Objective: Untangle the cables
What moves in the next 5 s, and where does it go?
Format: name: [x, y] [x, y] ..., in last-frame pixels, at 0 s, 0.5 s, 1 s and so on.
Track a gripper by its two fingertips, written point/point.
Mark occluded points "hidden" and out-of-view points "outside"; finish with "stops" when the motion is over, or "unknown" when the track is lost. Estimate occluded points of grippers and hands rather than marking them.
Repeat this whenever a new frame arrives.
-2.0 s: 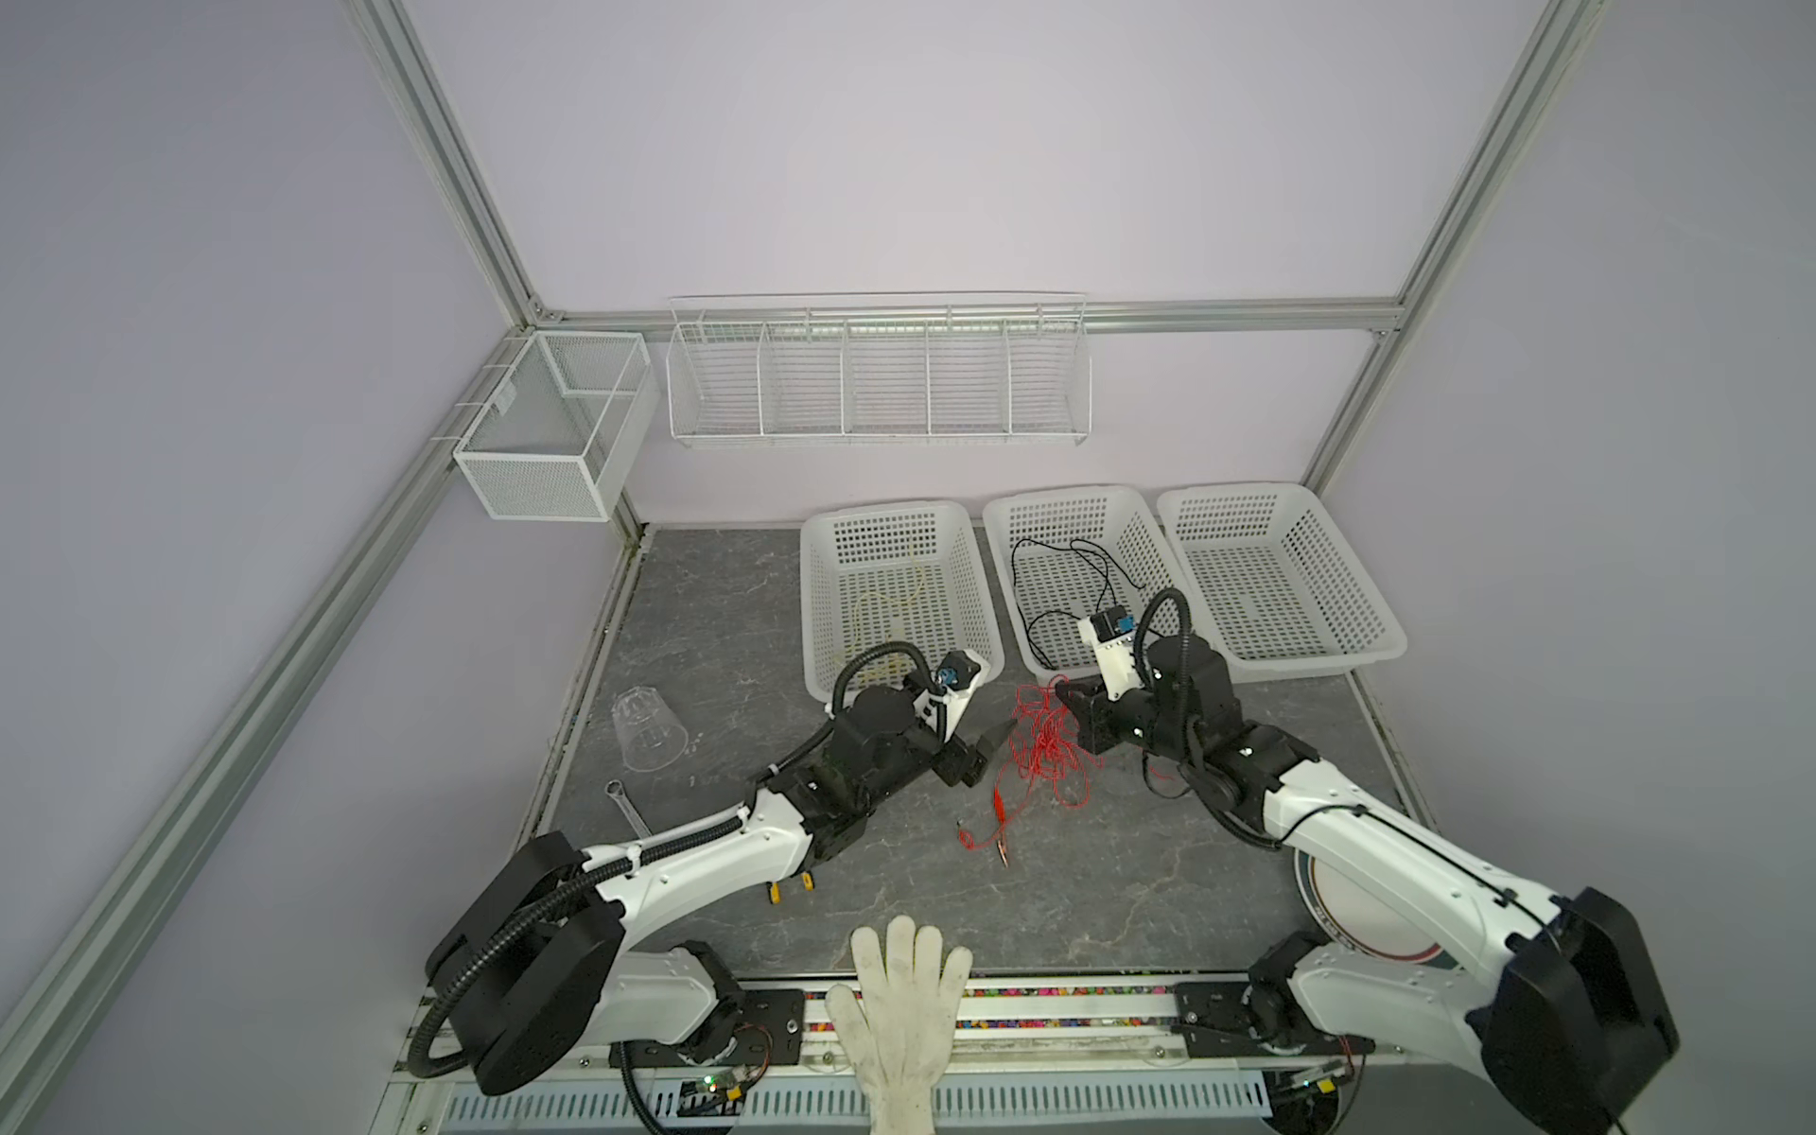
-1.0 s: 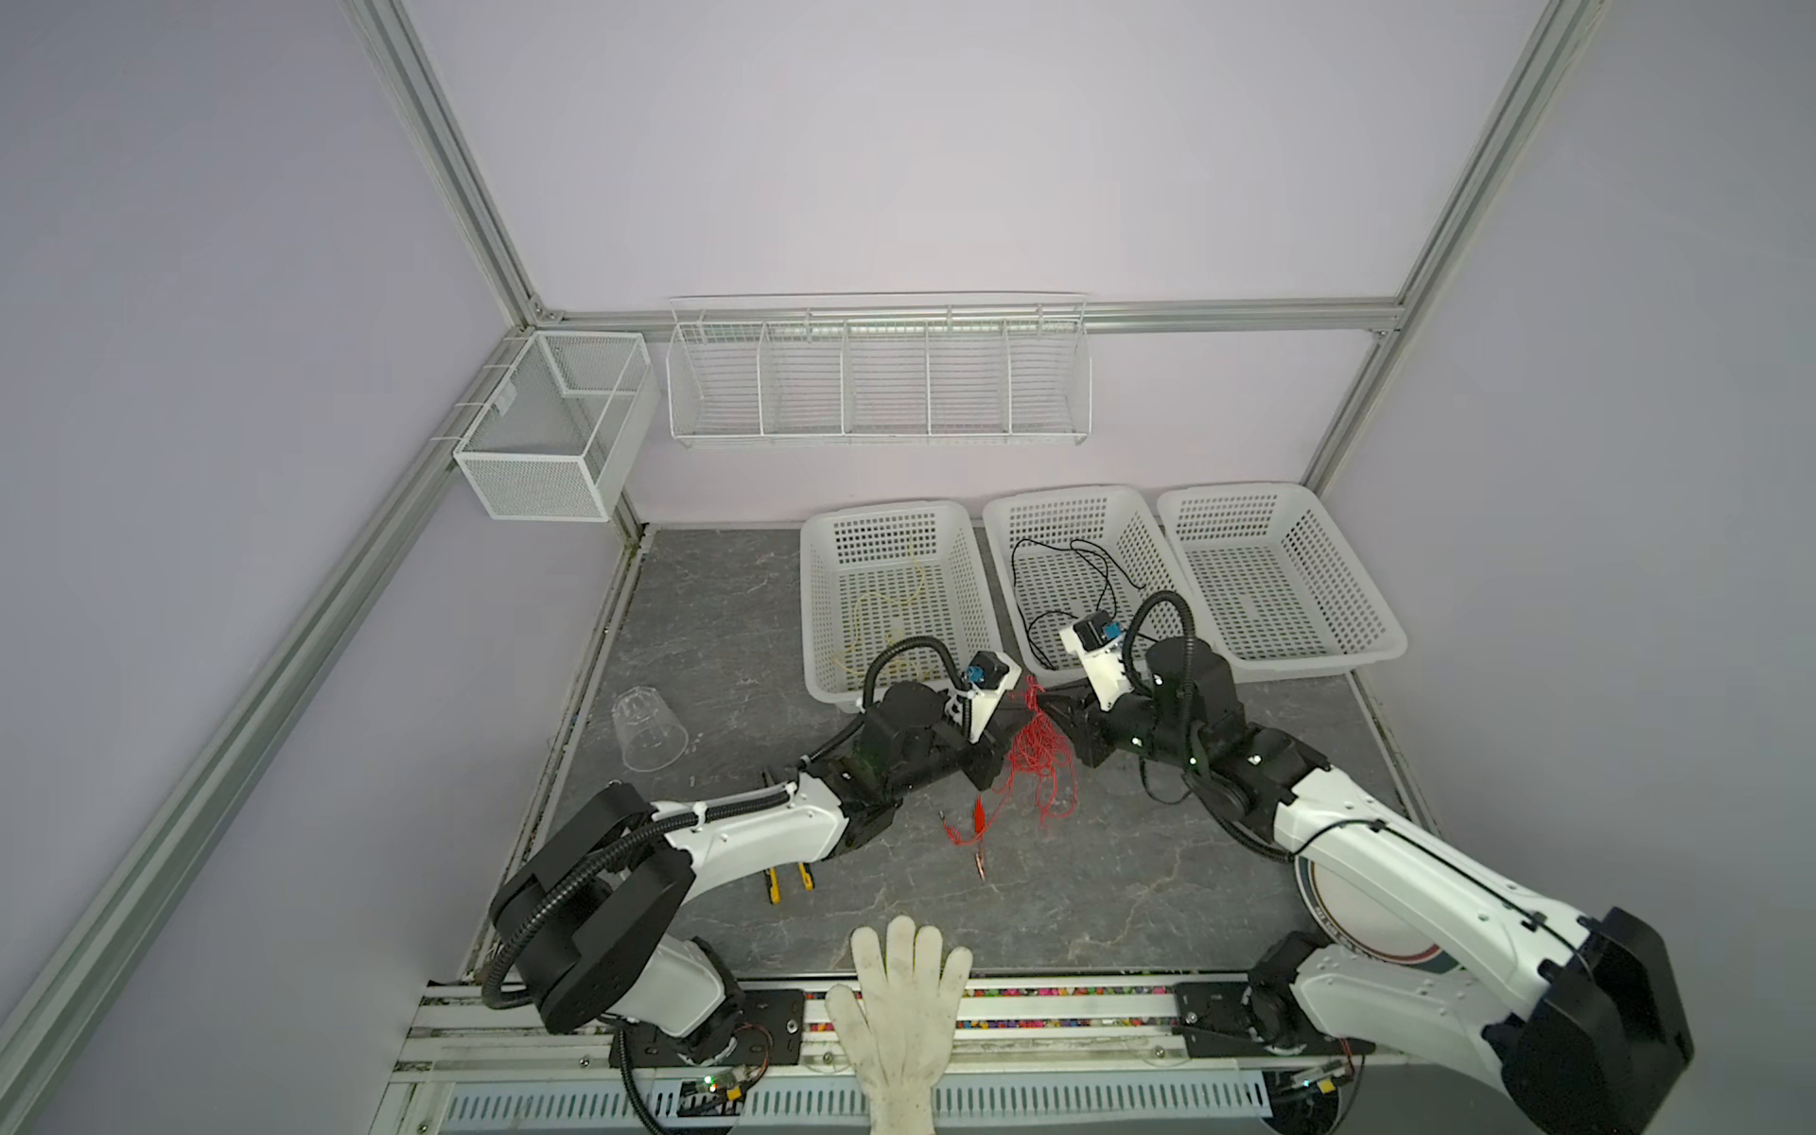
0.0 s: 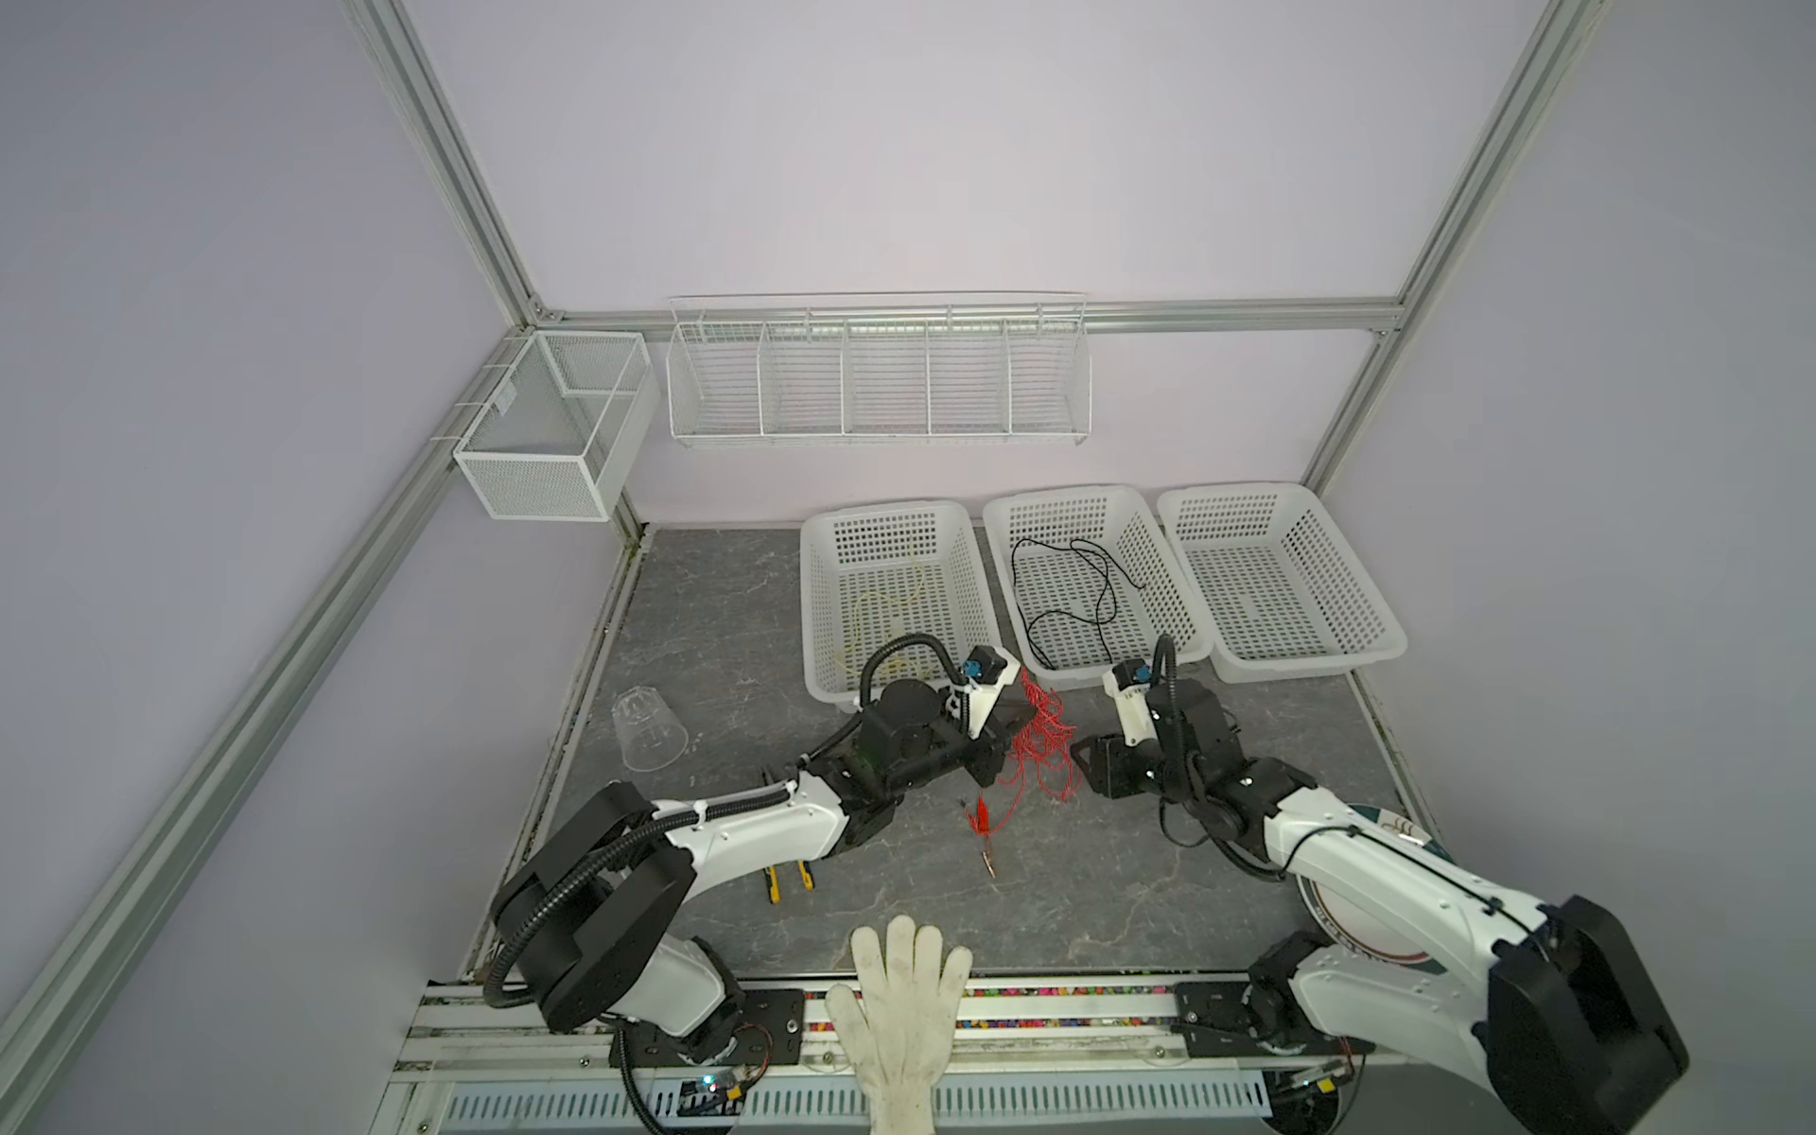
red cable with clip: [1013, 777] [1029, 762] [1083, 742] [1113, 712] [1078, 714] [1056, 729] [1040, 728] [1048, 718] [1046, 721] [1084, 722] [1122, 723]
thin red cable: [1041, 743] [1041, 738] [1023, 746] [1023, 769] [1033, 770] [1046, 799] [1027, 805] [1040, 781] [1037, 784] [1044, 772] [1051, 761]
thin red cable: [1039, 732] [1039, 729] [1017, 740] [1020, 752] [1029, 753] [1039, 779] [1010, 788] [1026, 765] [1022, 769] [1024, 757] [1027, 744]
robot's left gripper: [1032, 710]/[1034, 711] [1026, 711]/[1027, 712] [997, 735]/[999, 736] [987, 743]/[988, 744] [995, 746]/[996, 747] [991, 735]/[1013, 755] [988, 732]/[1015, 757] [989, 730]/[1012, 751] [992, 728]/[1014, 749] [996, 738]/[997, 739] [978, 725]/[979, 726]
robot's right gripper: [1072, 750]/[1103, 745] [1081, 736]/[1083, 736] [1149, 694]/[1151, 693] [1199, 657]/[1201, 656] [1114, 650]/[1116, 648] [1066, 661]/[1067, 660] [1065, 652]/[1066, 651] [1061, 643]/[1062, 641] [1042, 652]/[1043, 651] [1069, 634]/[1070, 633] [1185, 663]/[1187, 662]

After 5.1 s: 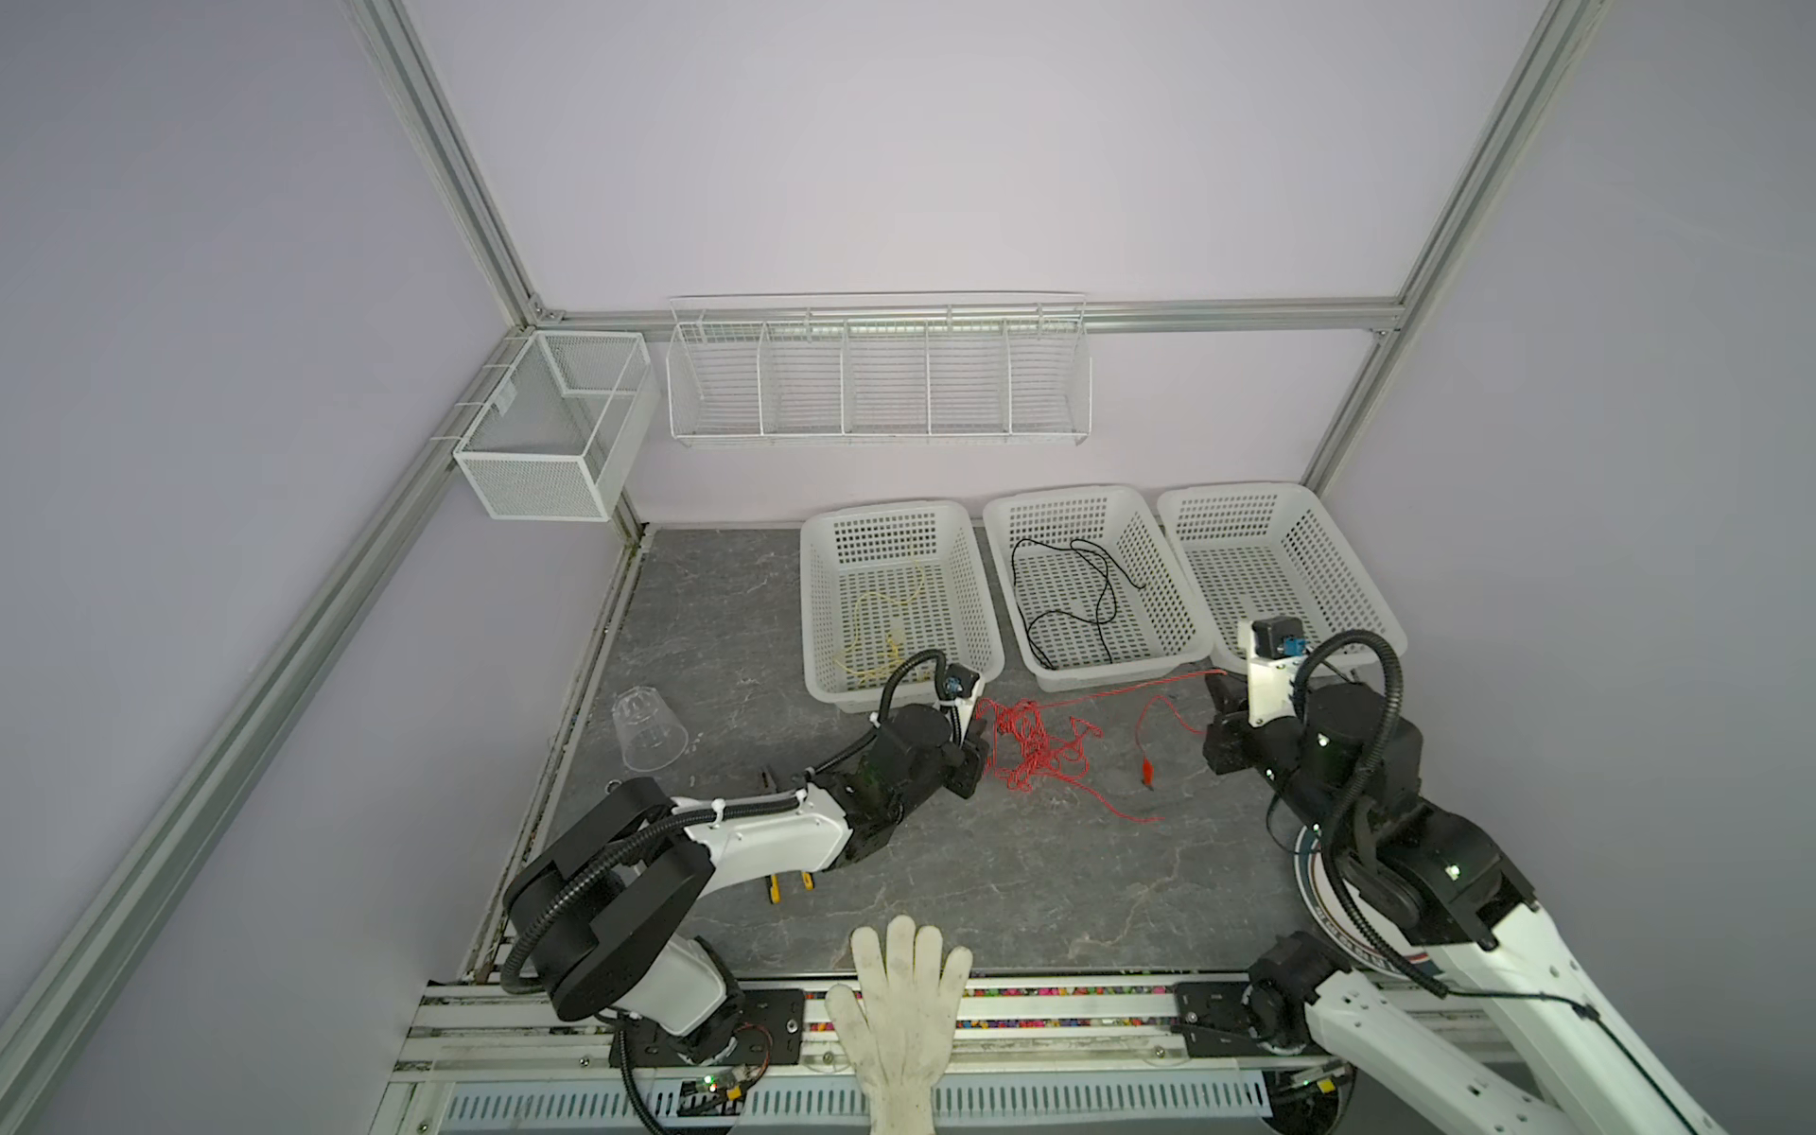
red cable with clip: [1132, 724] [1151, 733] [1129, 731] [1106, 726] [1103, 724] [1118, 729] [1186, 736] [1224, 662] [1237, 583] [1257, 544] [1283, 569]
robot's left gripper: [978, 724]/[979, 725] [978, 746]/[979, 747] [985, 752]/[987, 753] [979, 752]/[980, 753] [984, 743]/[985, 744] [975, 744]/[977, 744] [958, 757]/[959, 758] stops
robot's right gripper: [1211, 671]/[1213, 671] [1168, 673]/[1170, 673] [1139, 680]/[1141, 680] [1131, 686]/[1133, 686] [1137, 661]/[1139, 660] [1137, 696]/[1139, 695] [1251, 682]/[1253, 682] [1264, 626]/[1266, 626] [1332, 508]/[1334, 509] [1336, 461]/[1339, 462] [1343, 484]/[1346, 485]

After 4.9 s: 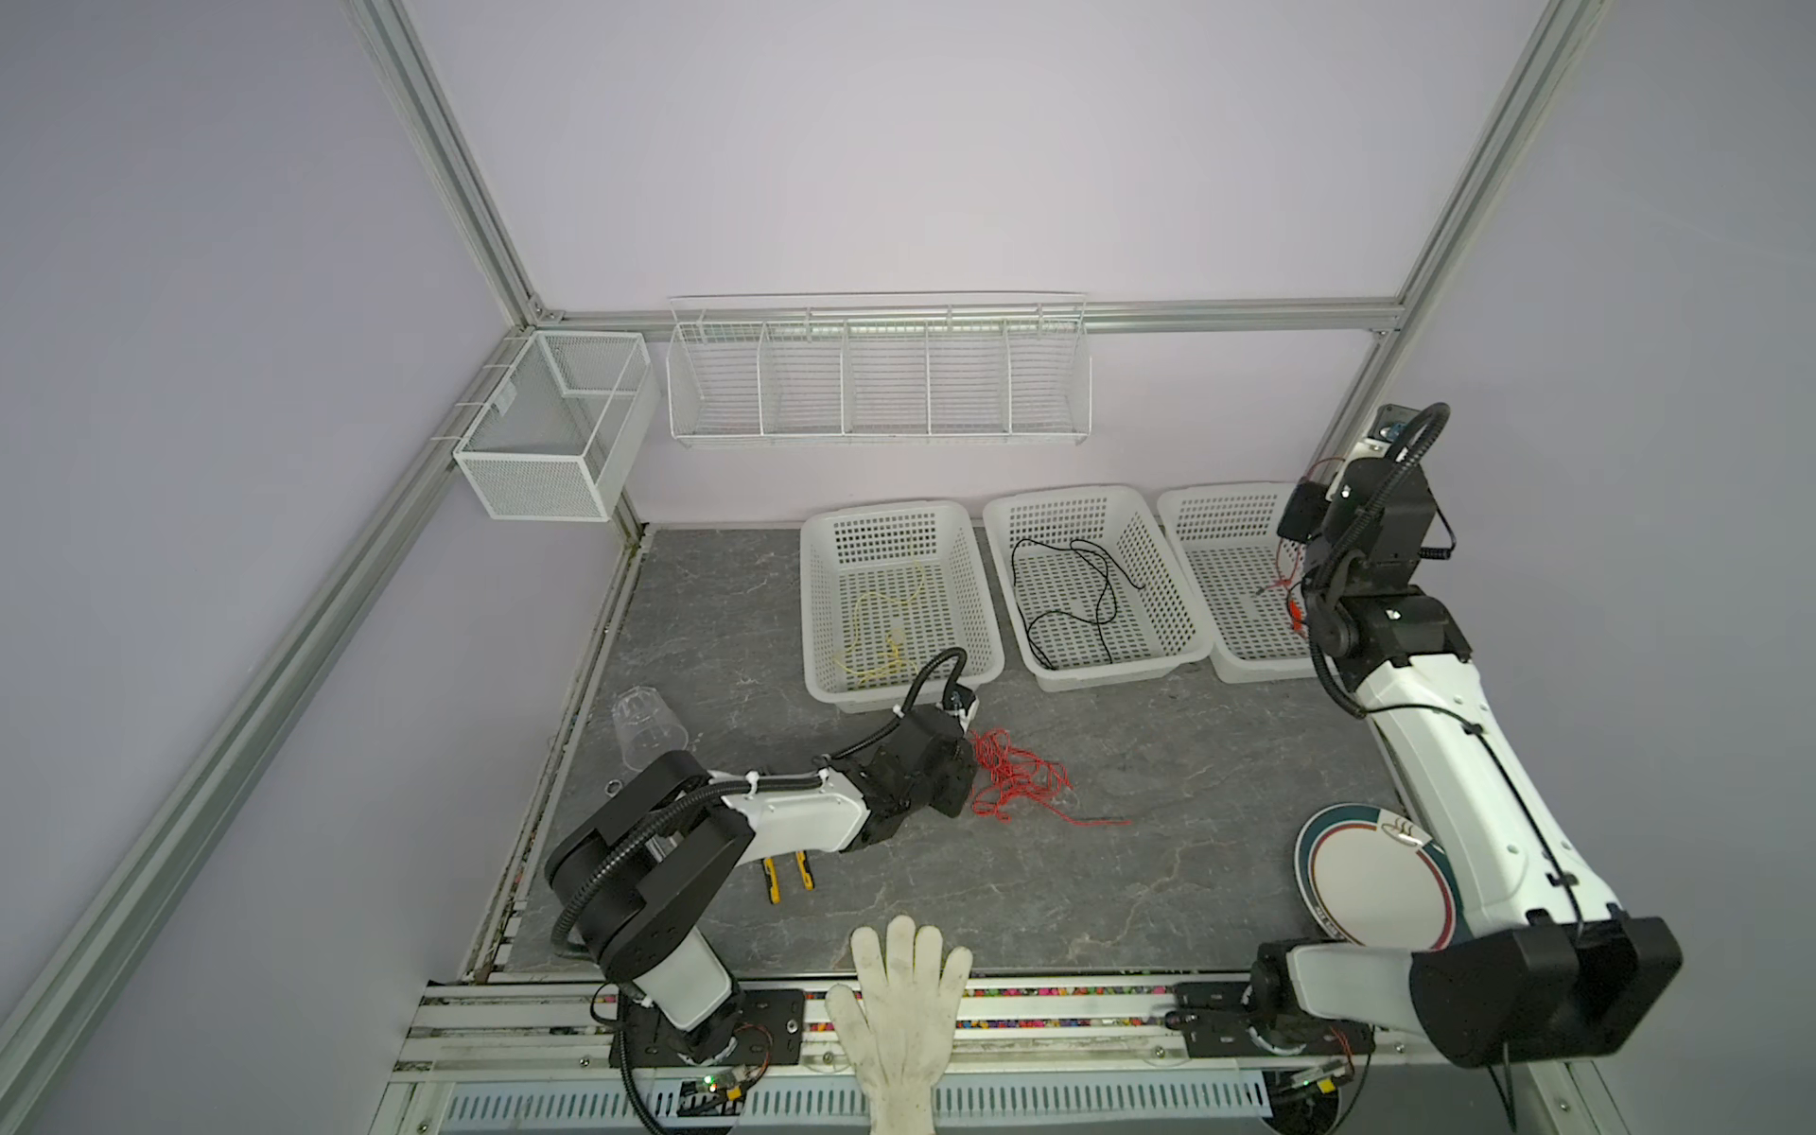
red cable with clip: [1291, 562] [1251, 599] [1248, 624] [1248, 633] [1248, 636] [1240, 640] [1225, 642] [1196, 646] [1160, 653] [1152, 654] [1145, 655]
white plastic basket: [899, 599] [899, 599] [899, 599] [899, 599] [899, 599] [899, 599] [892, 600] [868, 601] [828, 599] stops
white plastic basket: [1093, 585] [1093, 585] [1093, 585] [1093, 585] [1093, 585] [1093, 585] [1083, 586] [1056, 588] [1018, 590] stops
white plastic basket: [1277, 579] [1277, 579] [1277, 579] [1277, 579] [1277, 579] [1276, 578] [1263, 582] [1236, 591] [1203, 596] stops
black cable: [1073, 596] [1073, 596] [1073, 596] [1073, 596] [1073, 596] [1073, 596] [1065, 597] [1043, 599] [1010, 599] stops
yellow cable: [891, 633] [891, 633] [891, 633] [891, 633] [891, 633] [891, 633] [884, 635] [863, 638] [826, 638] stops
robot's right gripper: [1347, 474]/[1349, 475] [1318, 524]/[1321, 525] [1312, 569]/[1314, 569] [1274, 603]/[1281, 605] [1250, 600]/[1297, 616] [1232, 608]/[1280, 627] [1193, 600]/[1237, 614] [1154, 601]/[1192, 612] [1113, 607]/[1149, 613] [1156, 606]/[1205, 616] [1172, 599]/[1223, 613]

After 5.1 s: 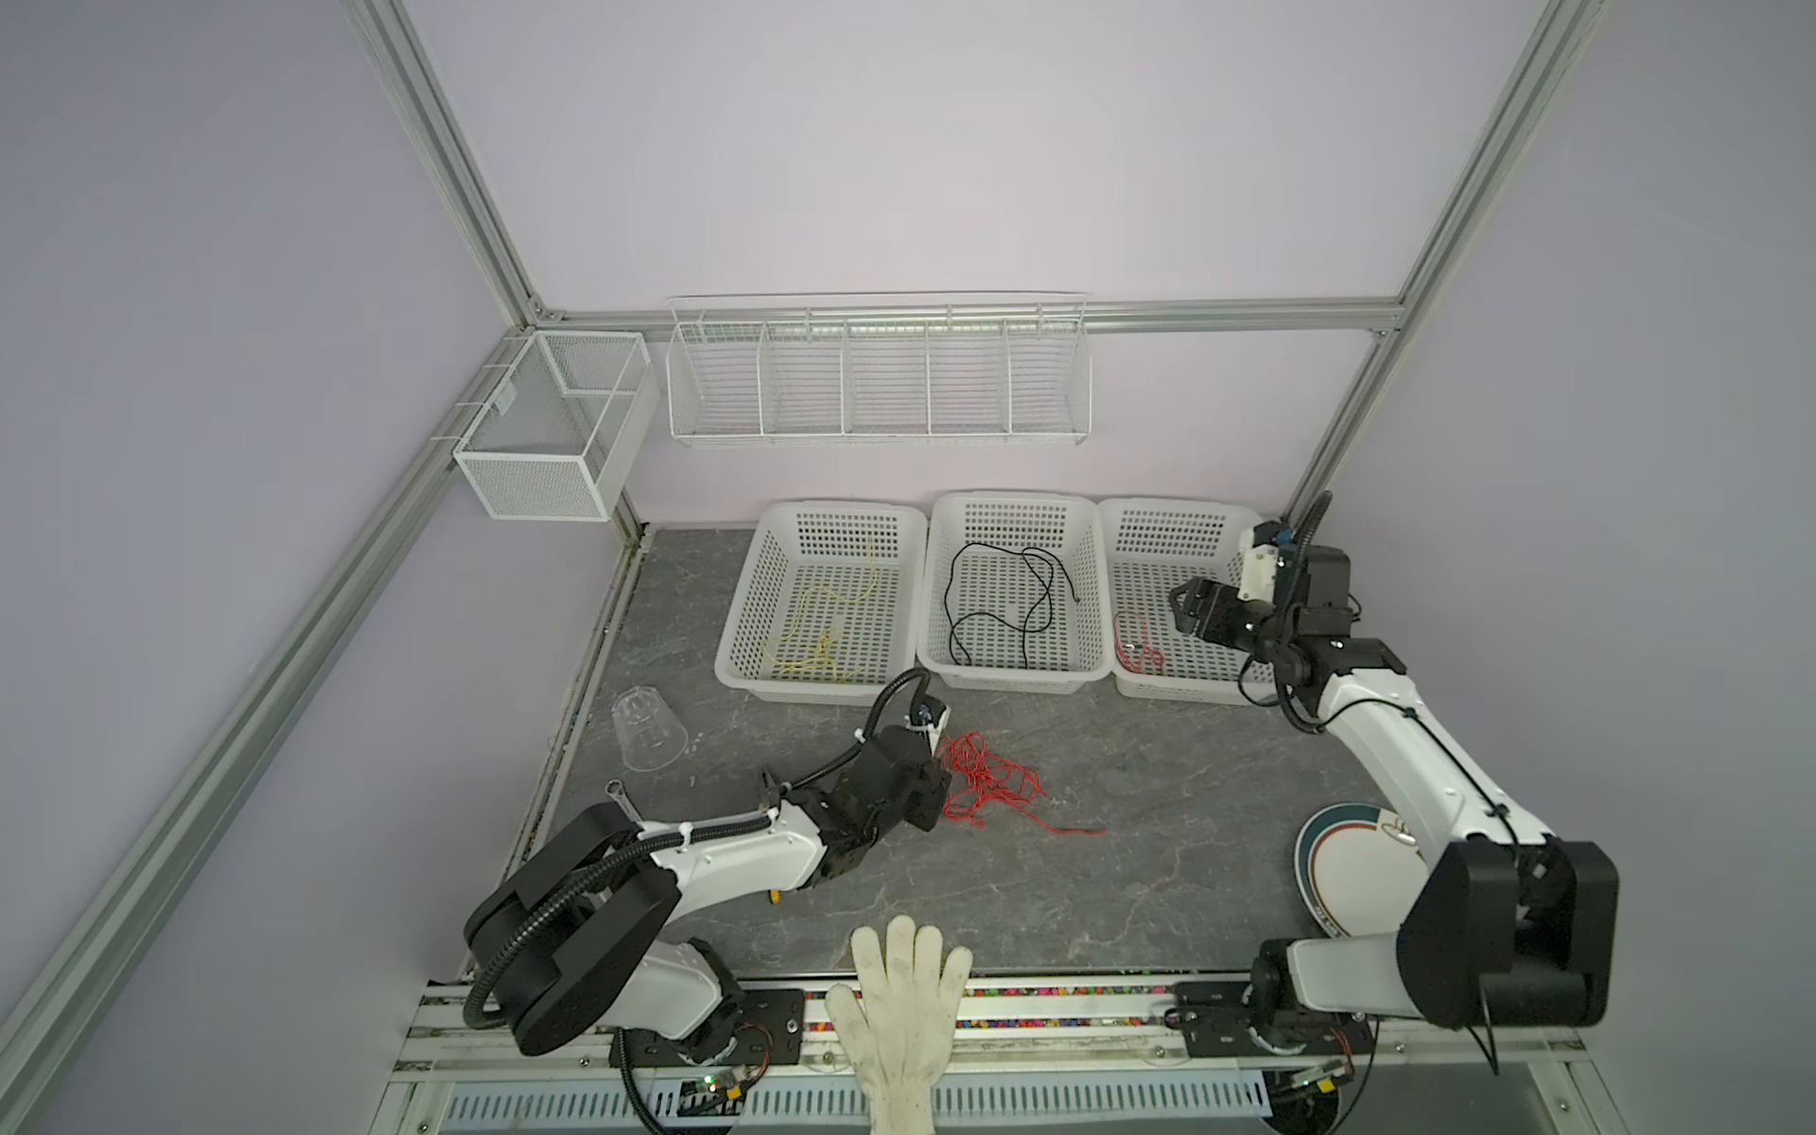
thin red cable: [1007, 786] [1007, 784] [1004, 785] [987, 779] [974, 767] [968, 746] [995, 748] [1017, 758] [1032, 758] [1036, 738] [1036, 714]
thin red cable: [982, 777] [981, 774] [973, 770] [957, 758] [939, 747] [902, 741] [901, 748] [917, 758] [944, 766] [970, 768] [987, 757]
robot's left gripper: [934, 764]/[936, 764] [940, 761]/[942, 762] [932, 751]/[933, 752] [917, 740]/[918, 741] [901, 732]/[902, 733] [852, 741]/[854, 742] [839, 754]/[840, 755] [855, 759]/[857, 759] [881, 761]/[896, 769] [889, 737]/[931, 763] [950, 747]/[977, 770]
robot's right gripper: [1172, 595]/[1224, 609] [1131, 619]/[1173, 620] [1026, 720]/[1056, 704] [980, 754]/[1003, 736] [990, 734]/[992, 733] [1067, 750]/[1068, 750] [1115, 749]/[1117, 749] [1142, 749]/[1144, 749] [1134, 739]/[1136, 739] [1119, 699]/[1122, 699] [1104, 675]/[1106, 675]

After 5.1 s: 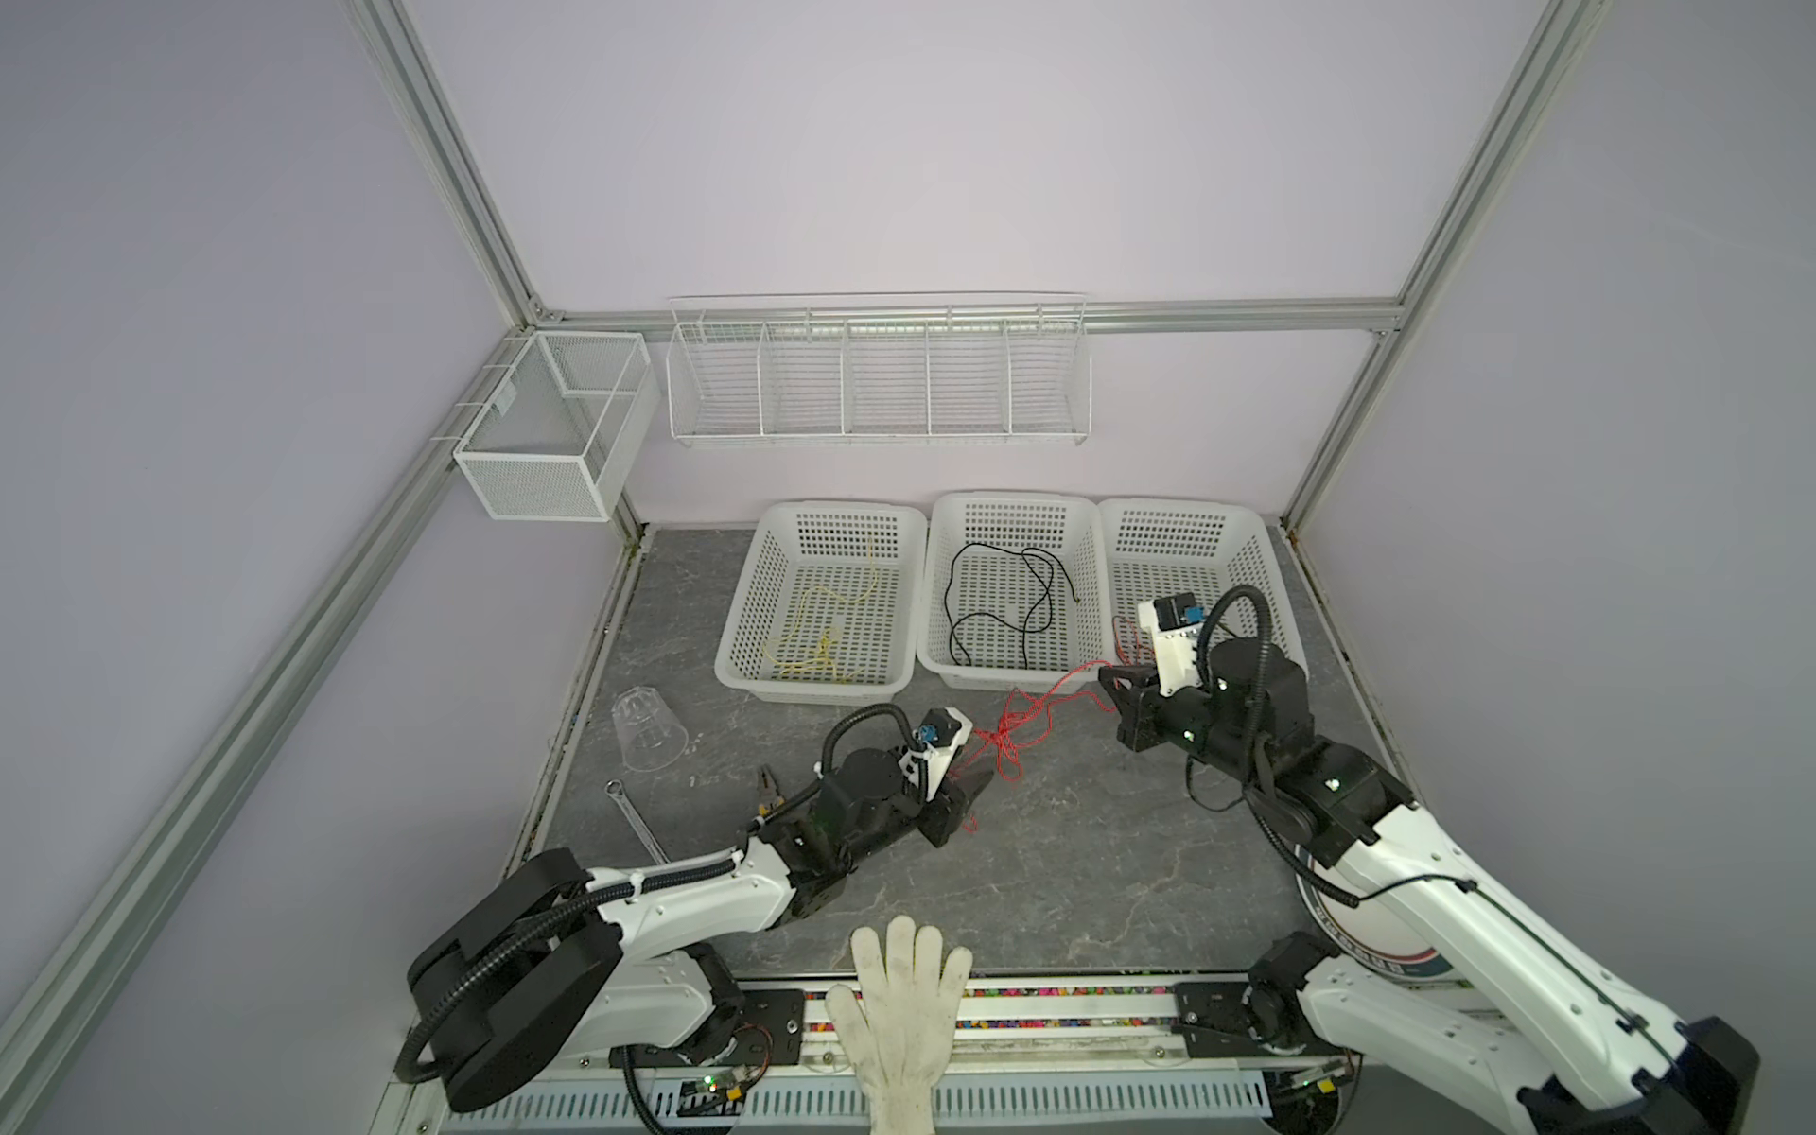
thin red cable: [1036, 709] [1044, 704] [1049, 701] [1047, 701] [1062, 703] [1086, 713] [1107, 724] [1127, 714] [1134, 678] [1175, 604] [1186, 609]
thin red cable: [990, 755] [1004, 741] [1012, 731] [1010, 728] [1013, 729] [998, 754] [943, 758] [915, 722] [942, 736] stops
robot's left gripper: [963, 750]/[989, 775] [990, 757]/[1004, 769] [1000, 741]/[1017, 756] [1004, 740]/[1019, 752] [1010, 739]/[1011, 740] [989, 763]/[991, 764] [912, 749]/[913, 750] [884, 750]/[885, 751] [903, 761]/[904, 761] stops
robot's right gripper: [1100, 673]/[1102, 672] [1100, 661]/[1102, 661] [1099, 665]/[1101, 665] [1093, 667]/[1095, 666] [1132, 664]/[1134, 664] [1216, 675]/[1218, 675] [1253, 689]/[1256, 689] [1236, 689]/[1238, 690] [1242, 642]/[1244, 642] [1285, 565]/[1287, 565] [1353, 534]/[1355, 535]

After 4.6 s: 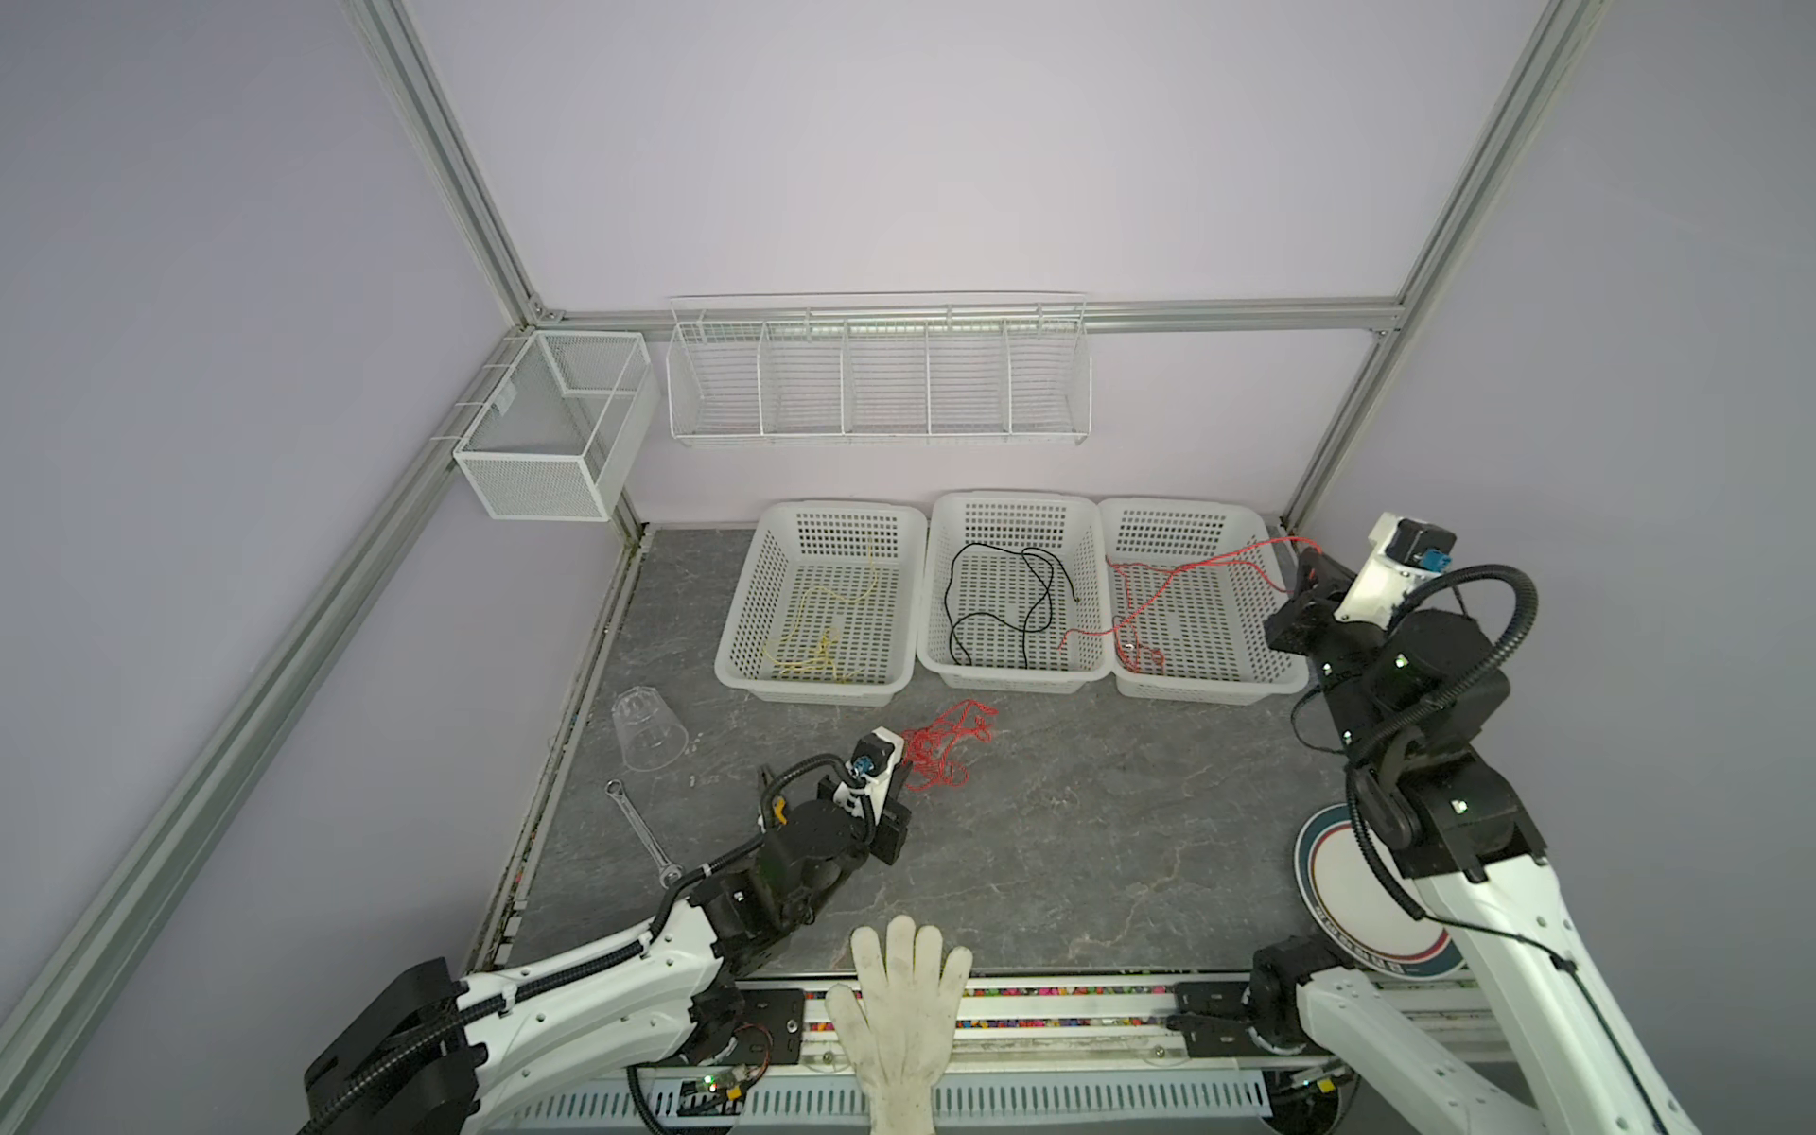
thin red cable: [1183, 590] [1187, 614] [1182, 635] [1167, 639] [1158, 622] [1149, 607] [1161, 607] [1166, 602] stops
thin red cable: [948, 738] [953, 743] [957, 747] [959, 749] [959, 749] [959, 749] [959, 749] [990, 732] [1021, 715] [1011, 720] [999, 722]
robot's left gripper: [906, 763]/[907, 764] [910, 768]/[911, 769] [916, 768]/[917, 768] [918, 771]/[920, 772] [918, 770]/[919, 770] [918, 768]/[920, 769] [919, 767]/[921, 768] [931, 761]/[932, 761] [987, 734]/[989, 735] [998, 733]/[1000, 733] [972, 735]/[973, 736]
robot's right gripper: [1305, 552]/[1307, 553] [1343, 548]/[1346, 549] [1289, 633]/[1291, 633] [1248, 650]/[1251, 650] [1204, 627]/[1234, 633] [1185, 628]/[1239, 636] [1173, 629]/[1228, 637] [1075, 668]/[1116, 652] [1020, 729]/[1057, 709] [1009, 734]/[1027, 727] [1014, 720]/[1016, 720]

